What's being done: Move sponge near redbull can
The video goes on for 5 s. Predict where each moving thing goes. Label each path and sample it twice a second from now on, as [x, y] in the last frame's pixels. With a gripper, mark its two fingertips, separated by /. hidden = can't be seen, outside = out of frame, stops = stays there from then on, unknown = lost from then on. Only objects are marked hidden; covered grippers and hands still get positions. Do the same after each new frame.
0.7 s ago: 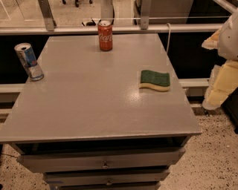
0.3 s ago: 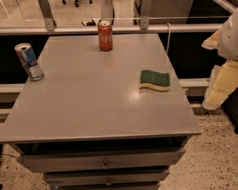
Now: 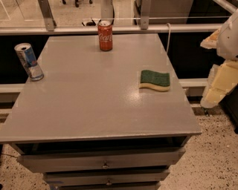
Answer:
green and yellow sponge: [155, 81] [155, 81] [155, 81] [154, 81] [152, 81] [151, 81] [149, 77] [148, 71] [146, 66] [124, 59] [101, 57]
robot gripper: [206, 105]/[202, 45] [193, 99]/[194, 47] [179, 95]/[184, 52] [166, 93]/[173, 58] [158, 90]/[165, 64] [151, 87]/[156, 69] [147, 83]/[152, 67] [146, 77]/[151, 62] [144, 72]/[149, 56] [122, 66]/[127, 49] [99, 64]/[102, 47]

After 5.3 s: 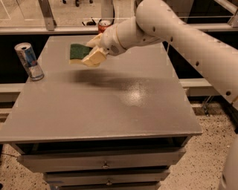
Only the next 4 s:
green and yellow sponge: [85, 55] [73, 58] [64, 64] [61, 69] [60, 71] stops
robot gripper: [83, 62]/[86, 45] [71, 65]/[74, 49] [63, 70]/[65, 54] [60, 75]/[62, 59] [58, 77]/[60, 60] [58, 79]/[62, 58] [62, 85]/[69, 50] [86, 78]/[94, 45] [112, 75]/[122, 45]

